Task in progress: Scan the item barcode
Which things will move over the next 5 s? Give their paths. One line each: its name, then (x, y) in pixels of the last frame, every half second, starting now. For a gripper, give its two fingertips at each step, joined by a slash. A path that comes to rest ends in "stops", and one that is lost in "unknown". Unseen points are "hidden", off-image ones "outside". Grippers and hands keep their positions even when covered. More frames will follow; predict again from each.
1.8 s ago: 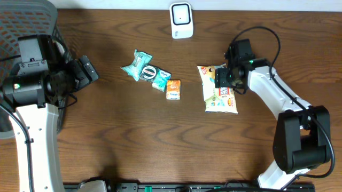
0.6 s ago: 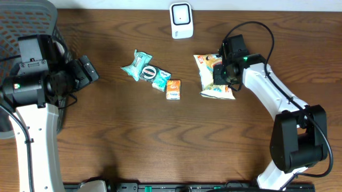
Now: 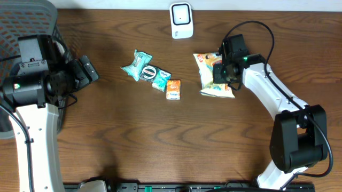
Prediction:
yellow snack bag: (214, 75) (200, 42) (186, 10) (209, 9) (242, 16) (273, 25) (293, 43) (314, 60) stops
robot's right gripper: (219, 76)/(219, 76) (207, 35)/(207, 35) outside (187, 2)/(187, 2) (215, 9)/(215, 9) (292, 31)/(292, 31) (299, 49)/(323, 53) (255, 41)/(273, 44) (193, 67)/(213, 64) (172, 79)/(192, 74) (175, 91)/(197, 89)

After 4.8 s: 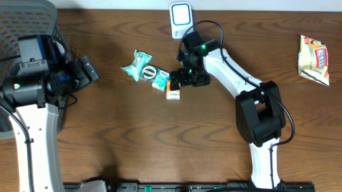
robot's right gripper: (171, 88)/(193, 86) (186, 80)/(212, 78) (184, 89)/(206, 88) (174, 81)/(193, 80) (170, 82)/(190, 81) (172, 85)/(183, 85) (171, 86)/(184, 87) (171, 86)/(184, 87) (168, 89)/(179, 90) (168, 90)/(180, 91) (174, 90)/(174, 91)

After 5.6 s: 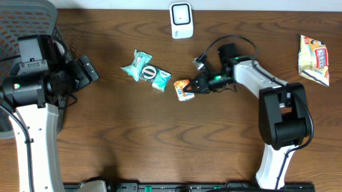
orange tissue pack: (184, 90) (188, 78) (186, 76) (180, 77) (176, 72) (178, 63) (184, 59) (186, 55) (188, 57) (188, 58) (185, 59)
robot's right gripper: (184, 90)/(184, 90) (190, 76)/(190, 76) (187, 76)/(187, 76) (182, 77)/(182, 77) (174, 70)/(174, 70) (175, 65)/(175, 65) (184, 62)/(184, 62) (189, 55)/(189, 55) (189, 58)/(189, 58) (188, 58)/(188, 58) (186, 59)/(186, 59)

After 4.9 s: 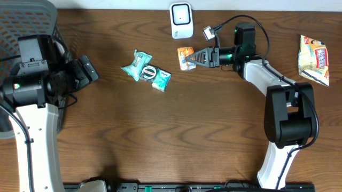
orange tissue pack: (186, 59) (179, 60) (163, 67) (180, 57) hidden hidden hidden hidden hidden (287, 55) (287, 55)
robot's right gripper: (187, 59)/(187, 59) (179, 61)/(179, 61) (161, 71)/(161, 71) (184, 48)/(184, 48) (192, 13)/(192, 13) (190, 4)/(190, 4) (180, 8)/(180, 8) (194, 5)/(194, 5) (266, 28)/(266, 28) (285, 51)/(310, 50) (258, 48)/(283, 49)

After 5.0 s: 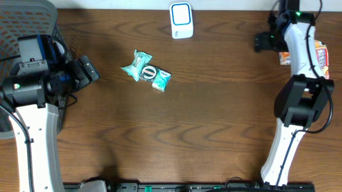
teal tissue pack: (161, 80) (161, 80) (161, 80) hidden hidden (181, 84) (180, 84) (179, 82) (179, 80) stops
robot's right gripper: (254, 47)/(278, 48) (189, 50)/(200, 49) (152, 73)/(161, 70) (151, 85)/(155, 84) (188, 92)/(191, 91) (187, 84)/(190, 84) (186, 96)/(186, 96) (189, 79)/(191, 79) (186, 74)/(188, 74) (190, 83)/(190, 83) (191, 76)/(191, 76)

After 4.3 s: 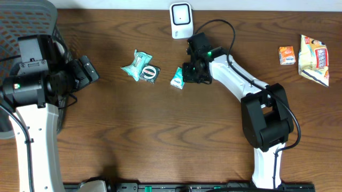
teal tissue pack: (178, 78) (178, 78) (177, 78) (177, 77) (177, 77) (177, 77) (177, 77) (178, 78) (178, 78) (186, 72) (194, 66)
robot's right gripper: (187, 79)/(187, 79) (195, 83)/(195, 83) (185, 75)/(185, 75) (189, 75)/(194, 76) (181, 63)/(202, 64) (174, 72)/(193, 72) (172, 76)/(186, 77) (176, 77)/(182, 78) (179, 80)/(179, 80) (181, 78)/(181, 78) (194, 67)/(194, 67)

